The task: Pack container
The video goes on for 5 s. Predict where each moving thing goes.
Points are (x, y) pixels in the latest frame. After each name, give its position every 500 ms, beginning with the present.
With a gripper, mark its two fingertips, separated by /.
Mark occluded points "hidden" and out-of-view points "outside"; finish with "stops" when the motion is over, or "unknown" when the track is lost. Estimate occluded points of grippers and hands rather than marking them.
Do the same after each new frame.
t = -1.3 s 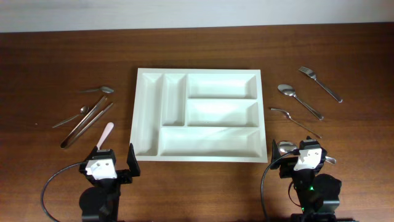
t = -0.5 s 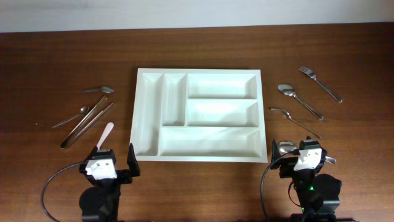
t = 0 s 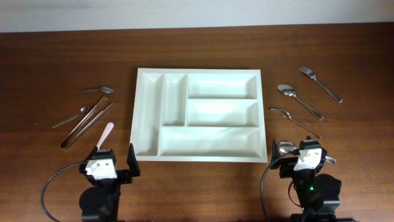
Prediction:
robot's left gripper: (98, 148)/(131, 145) (98, 148)/(131, 145) (94, 141)/(128, 139) (83, 135)/(120, 130) (77, 105)/(116, 101) (128, 119)/(156, 123) (87, 144)/(116, 124) (64, 161)/(85, 134) (61, 158)/(86, 142) (56, 148)/(87, 136) (64, 123)/(95, 127)

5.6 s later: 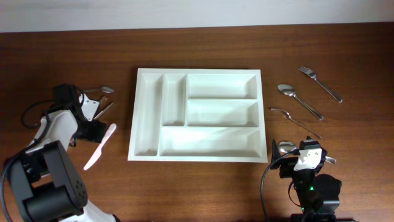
metal tongs: (86, 123) (86, 123) (83, 121) (80, 119) (84, 116) (95, 107) (99, 87) (150, 81) (197, 115) (208, 125) (209, 134)
small metal spoon: hidden (71, 117) hidden hidden hidden hidden hidden (57, 107) stops
small metal spoon: (97, 90) (97, 90) (96, 79) (95, 68) (94, 61) (94, 60) (94, 60) hidden (94, 60) stops
robot's left gripper: (72, 132)/(99, 137) (61, 132)/(85, 134) (69, 131)/(86, 131) (78, 131)/(80, 131) (82, 129)/(85, 129) (92, 115)/(95, 116) (92, 98)/(95, 98) (150, 85)/(152, 88) (186, 121)/(187, 124) (196, 128)/(197, 131) (198, 136)/(199, 139)

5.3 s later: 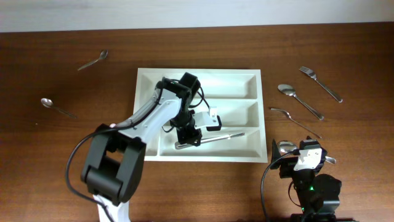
metal tongs: (209, 140) (210, 146) stops
robot's left gripper: (198, 142)/(199, 145) (200, 144)/(201, 149) (199, 143)/(201, 151) (202, 97)/(206, 107) (111, 65)/(128, 67) (79, 78)/(102, 69) (52, 105)/(70, 88) (43, 118)/(57, 100) (37, 108)/(50, 94) (44, 111)/(57, 98) (46, 108)/(54, 100)

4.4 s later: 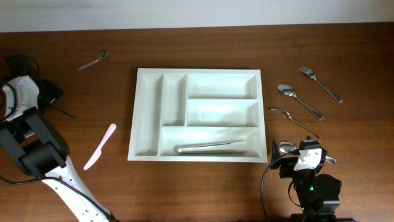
small metal spoon: (57, 107) (57, 108) (57, 108) (59, 106) (60, 96) (62, 86) (92, 81) (127, 84) (142, 90) (150, 93) (148, 97)
robot's left gripper: (44, 111)/(57, 98) (45, 109)/(55, 99) (47, 106)/(52, 101) (50, 104)/(54, 99) (55, 103)/(60, 98) (48, 86)/(53, 81) (84, 68)/(91, 65) (134, 76)/(140, 76) (142, 79)/(148, 79) (149, 84)/(156, 84) (146, 90)/(153, 90)

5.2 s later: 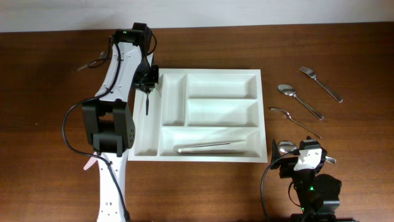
small metal spoon: (148, 98) (150, 103) (152, 106) stops
robot's left gripper: (146, 90)/(152, 90) (143, 91)/(156, 90) (142, 79)/(155, 78) (106, 39)/(126, 36) (84, 36)/(106, 32) (108, 43)/(129, 41) (106, 50)/(125, 47) (102, 54)/(121, 52) (100, 57)/(115, 56) (99, 58)/(106, 58) (98, 58)/(99, 58)

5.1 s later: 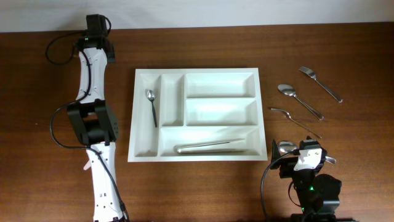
robot's left gripper: (98, 59)/(99, 59) (93, 45)/(93, 45) (116, 65)/(116, 65) (136, 45)/(136, 45) (138, 55)/(138, 55) (145, 85)/(145, 85) (154, 109)/(154, 109) (152, 106)/(152, 106) (155, 95)/(155, 95) (150, 93)/(150, 94) (148, 92)/(151, 95)

